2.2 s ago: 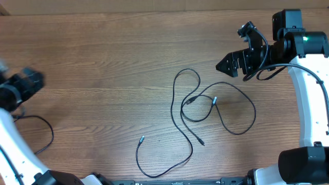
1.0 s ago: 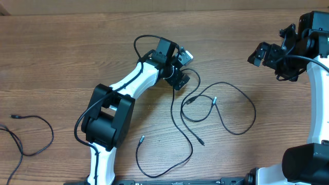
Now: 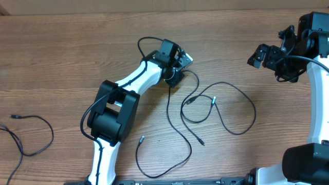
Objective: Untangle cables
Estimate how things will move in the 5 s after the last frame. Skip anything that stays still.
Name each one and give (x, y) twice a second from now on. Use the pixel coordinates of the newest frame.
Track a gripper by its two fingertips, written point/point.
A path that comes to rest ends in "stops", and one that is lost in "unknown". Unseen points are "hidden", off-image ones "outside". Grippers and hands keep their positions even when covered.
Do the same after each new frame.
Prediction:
black cable with silver plugs: (177, 123) (169, 80) (135, 51) (67, 61) (60, 77) (52, 92) stops
robot's left gripper: (177, 76)/(177, 76) (174, 16)/(174, 16) outside outside outside outside (43, 44)/(64, 35) (150, 49)/(165, 63) (206, 91)/(208, 109) (241, 111)/(235, 132) (233, 116)/(233, 136)
robot's right gripper: (250, 62)/(274, 72) (249, 62)/(274, 72) (249, 63)/(274, 72) (249, 63)/(274, 73) (249, 63)/(274, 73) (249, 63)/(274, 73) (249, 64)/(274, 73) (274, 63)/(298, 80) (301, 66)/(322, 87) (327, 71)/outside (326, 69)/outside

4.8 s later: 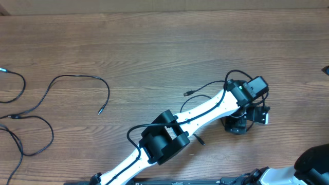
black cable with black plugs: (217, 110) (217, 110) (209, 99) (197, 83) (184, 70) (176, 70) (176, 70) (176, 70) (177, 70) (134, 63) (63, 71)
robot's left gripper: (240, 111)/(238, 132) (237, 120)/(236, 138) (240, 128)/(240, 128) (222, 55)/(222, 55) (125, 6)/(125, 6) (129, 28)/(152, 31) (158, 59)/(180, 49) (159, 69)/(175, 56) (157, 70)/(165, 64) (116, 43)/(116, 43) (14, 48)/(14, 48)

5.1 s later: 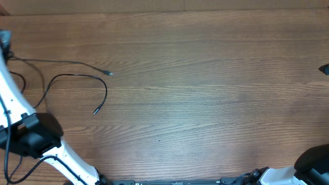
black cable with black plugs: (49, 75) (46, 87) stops
robot's left gripper: (1, 55)/(1, 55) outside (53, 58)/(76, 46) (108, 51)/(136, 48) (113, 51)/(141, 49) (113, 47)/(141, 46) (108, 33)/(140, 40) (102, 75)/(134, 86) (95, 96)/(125, 103) (91, 108)/(118, 108) (91, 108)/(118, 108)
robot's right gripper: (323, 69)/outside (322, 69)/outside (262, 60)/(283, 69) (231, 58)/(256, 62) stops

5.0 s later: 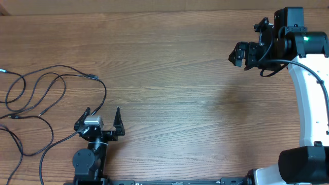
robot's right gripper: (231, 58)/(256, 62) (231, 58)/(256, 62) (231, 46)/(257, 48) (232, 68)/(257, 66) (229, 97)/(254, 90) (229, 107)/(253, 103) (229, 107)/(256, 100) stops

